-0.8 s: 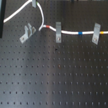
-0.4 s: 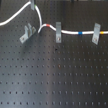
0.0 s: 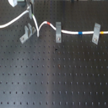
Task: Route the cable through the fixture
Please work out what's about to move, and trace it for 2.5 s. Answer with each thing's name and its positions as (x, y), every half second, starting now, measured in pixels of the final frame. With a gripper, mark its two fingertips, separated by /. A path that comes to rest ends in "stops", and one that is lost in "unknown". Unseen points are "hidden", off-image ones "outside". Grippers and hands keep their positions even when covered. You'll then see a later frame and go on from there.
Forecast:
white cable with colored bands: (40, 27) (40, 27) (43, 22) (45, 21) stops
robot gripper: (31, 18)/(33, 17) (30, 22)/(32, 20) (27, 19)/(29, 18) (25, 18)/(27, 16) (25, 21)/(27, 20) (23, 21)/(25, 20)

